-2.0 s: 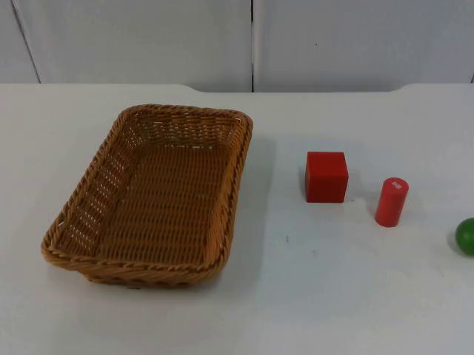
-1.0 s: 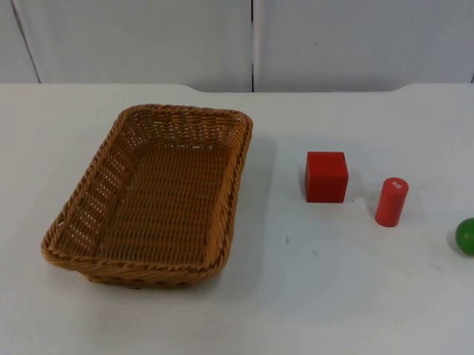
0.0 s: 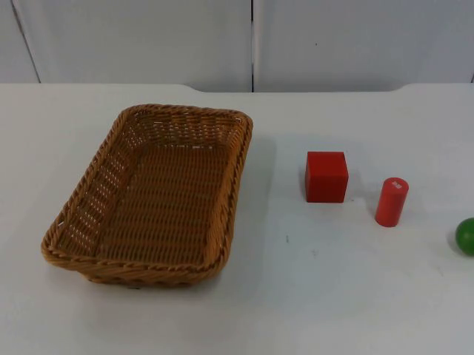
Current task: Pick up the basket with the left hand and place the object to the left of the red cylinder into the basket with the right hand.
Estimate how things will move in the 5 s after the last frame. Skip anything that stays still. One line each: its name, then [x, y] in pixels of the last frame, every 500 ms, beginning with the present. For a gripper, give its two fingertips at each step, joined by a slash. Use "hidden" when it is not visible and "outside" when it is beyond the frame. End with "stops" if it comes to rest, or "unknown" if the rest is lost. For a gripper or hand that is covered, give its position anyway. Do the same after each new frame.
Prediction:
robot's left gripper: outside outside outside outside/[44, 2] [15, 94]/[79, 79] [36, 122]/[95, 110] [54, 135]/[108, 122] [60, 142]/[114, 128] [84, 132]/[140, 128] [64, 153]/[119, 146] [78, 195]/[131, 186]

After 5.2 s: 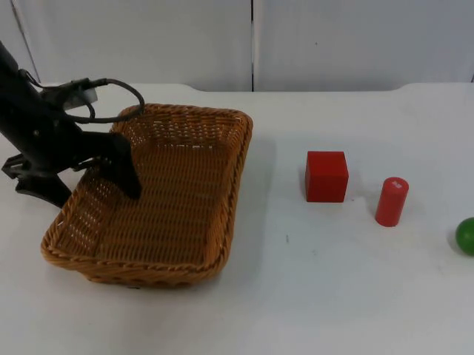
brown wicker basket: [152, 195] [151, 187] [149, 179] [146, 142] [132, 97] [112, 95] [93, 115] [84, 121] [82, 119] [80, 117] [79, 116]
robot's left gripper: [79, 204]/[132, 195] [91, 205]/[121, 200] [110, 200]/[116, 198] [103, 146]/[110, 143] [87, 91]/[95, 87] [29, 76]/[39, 73] outside/[8, 135] outside stops

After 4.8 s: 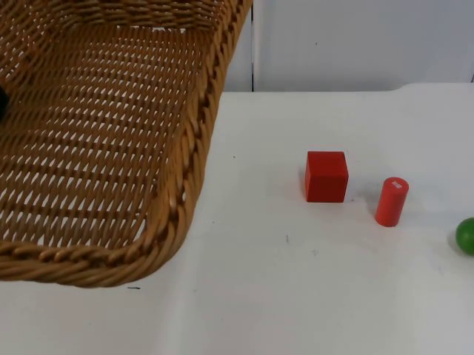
brown wicker basket: [79, 116] [79, 116] [83, 110] [85, 107] [87, 104] [89, 101] [90, 101] [90, 101] [90, 100] [92, 97] [94, 95]
robot's left gripper: outside outside outside outside/[3, 100] outside/[3, 100] outside/[4, 100] outside/[4, 99] outside/[4, 99] outside/[4, 99] outside/[7, 97] outside/[9, 96]
robot's right gripper: outside outside outside outside [380, 80]/[417, 44] [333, 141]/[346, 101] [329, 186]/[331, 146] [319, 206]/[319, 165] [320, 210]/[319, 170] [318, 198]/[319, 172] [318, 196]/[319, 173]

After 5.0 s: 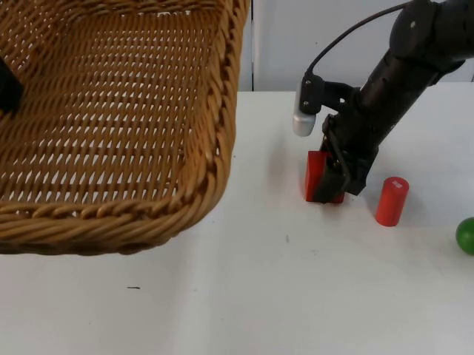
brown wicker basket: [94, 95] [94, 93] [94, 94] [92, 95] [91, 98] [90, 101] [89, 101] stops
red cube: [327, 177] [331, 135] [358, 84] [390, 11] hidden hidden hidden hidden [130, 0] [128, 18] [122, 27]
robot's right gripper: [318, 196]/[319, 173] [323, 155]/[324, 133] [353, 97]/[357, 76] [384, 11]/outside outside outside outside outside [103, 2]/outside [101, 38]/[126, 12] [93, 39]/[128, 7]

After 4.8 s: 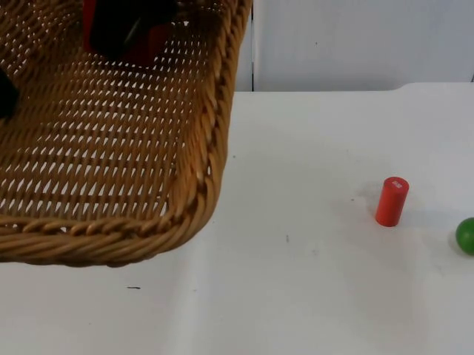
brown wicker basket: [90, 104] [89, 105] [89, 106] [87, 108] [85, 110] [96, 129] [110, 153] [124, 177] [133, 183] [141, 188] [149, 194]
red cube: [127, 25] [115, 30] [115, 31] [115, 32] [116, 33] [128, 60] [142, 93] [156, 126] [161, 135] [166, 144] [171, 153]
robot's left gripper: outside/[3, 100] outside/[3, 101] outside/[3, 101] outside/[3, 102] outside/[2, 102] [3, 118]/[14, 114] [47, 141]/[56, 139] [79, 183]/[87, 181] [104, 189]/[111, 187] [110, 203]/[116, 201] [108, 204]/[115, 202]
robot's right gripper: [101, 39]/[126, 14] [83, 9]/outside outside outside outside outside outside outside outside outside outside

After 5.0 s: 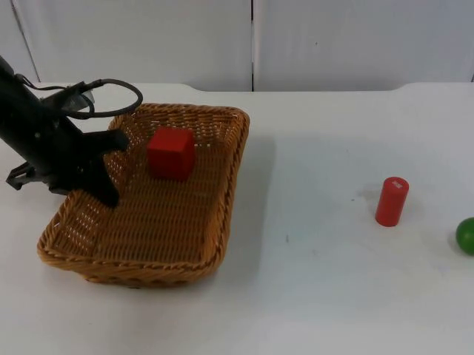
robot's left gripper: [108, 204]/[115, 202] [95, 213]/[140, 195] [69, 162]/[121, 148] [42, 100]/[104, 88] outside outside outside outside outside outside outside
robot's right gripper: outside outside outside outside outside outside outside outside [443, 38]/outside outside outside

